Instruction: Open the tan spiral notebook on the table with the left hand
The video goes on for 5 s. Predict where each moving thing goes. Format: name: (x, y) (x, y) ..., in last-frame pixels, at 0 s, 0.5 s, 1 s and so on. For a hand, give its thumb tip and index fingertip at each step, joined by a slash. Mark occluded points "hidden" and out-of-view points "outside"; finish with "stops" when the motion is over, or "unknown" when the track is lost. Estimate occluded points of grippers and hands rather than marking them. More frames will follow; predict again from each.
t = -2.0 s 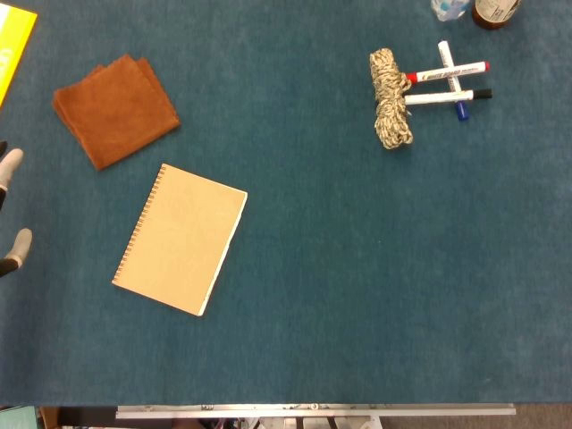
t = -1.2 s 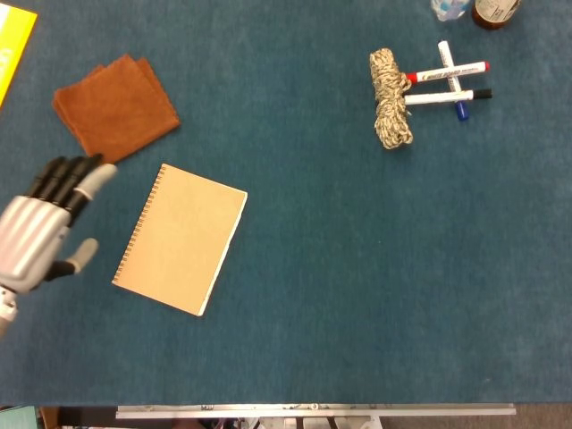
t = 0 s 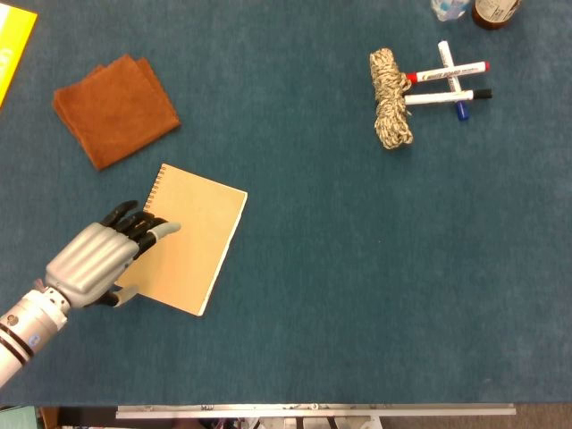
tan spiral notebook: (181, 239) (181, 239) (181, 239) (181, 236) (185, 226) (186, 221) (186, 221) (186, 221) (186, 221) (194, 236) (209, 264)
left robot hand: (137, 288)/(179, 226) (138, 298)/(181, 236) (139, 293)/(180, 235) (126, 288)/(166, 230) (126, 257)/(159, 193) (143, 201)/(157, 138) (198, 184)/(187, 160) (206, 179)/(190, 153) (197, 178)/(180, 147) (213, 197)/(200, 167) (224, 242)/(235, 194)

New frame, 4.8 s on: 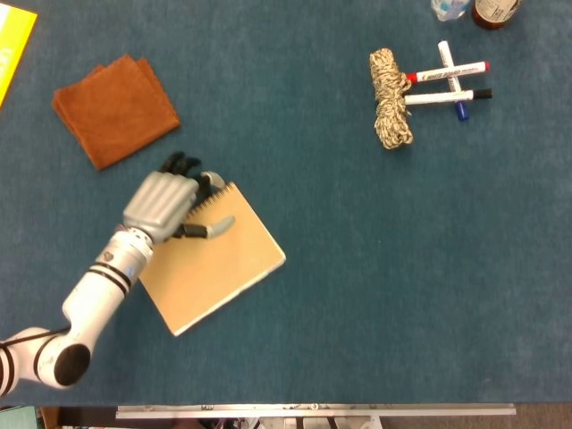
tan spiral notebook: (206, 258) (214, 273) (214, 273) (214, 273) (214, 273) (214, 268) (211, 251) (211, 229) (220, 214) stops
left robot hand: (233, 218)/(223, 186) (209, 278)/(253, 206) (197, 320)/(249, 256) (194, 332)/(248, 272) (192, 341)/(246, 284) (187, 335)/(238, 277) (167, 301)/(210, 239) (150, 251)/(184, 184) (153, 214)/(181, 155) (181, 213)/(195, 167) (251, 236)/(248, 190)

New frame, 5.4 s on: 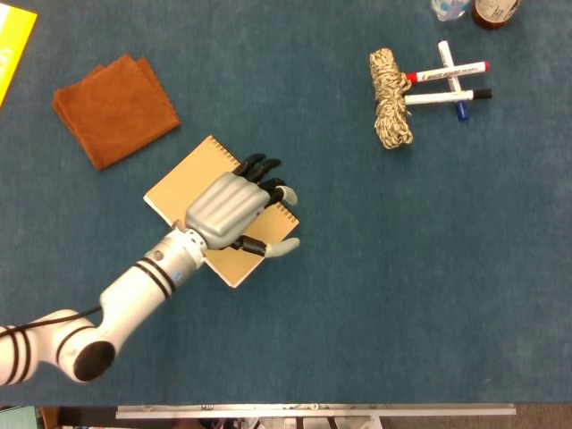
tan spiral notebook: (222, 210) (222, 210) (219, 211) (208, 214) (197, 214) (197, 214) (196, 215) (189, 217) (181, 220) stops
left robot hand: (298, 241)/(294, 203) (315, 252)/(310, 213) (309, 260)/(302, 222) (288, 271)/(281, 233) (258, 275)/(253, 234) (262, 270)/(257, 228) (276, 266)/(271, 225) (262, 277)/(258, 235) (225, 274)/(242, 233) (168, 249)/(220, 213) (136, 247)/(191, 209)

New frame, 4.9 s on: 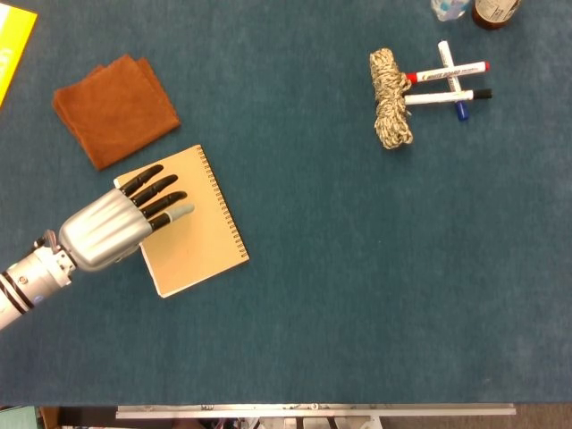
tan spiral notebook: (181, 220) (181, 220) (181, 220) (198, 215) (223, 207) (236, 201) (222, 204) (166, 211) (149, 229) (156, 245) (179, 251)
left robot hand: (137, 247)/(192, 207) (133, 249)/(186, 214) (139, 249)/(193, 212) (159, 245)/(207, 207) (192, 239)/(229, 207) (215, 230)/(238, 219) (203, 226)/(219, 225) (144, 220)/(159, 224) (166, 236)/(181, 240) (221, 247)/(238, 247) (248, 248)/(266, 248)

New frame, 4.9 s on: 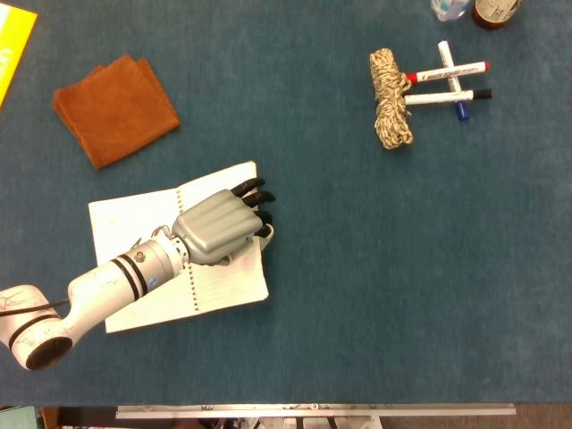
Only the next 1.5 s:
left robot hand: (248, 245)/(263, 247) (251, 263)/(280, 253) (230, 249)/(276, 189) (107, 218)/(115, 139)

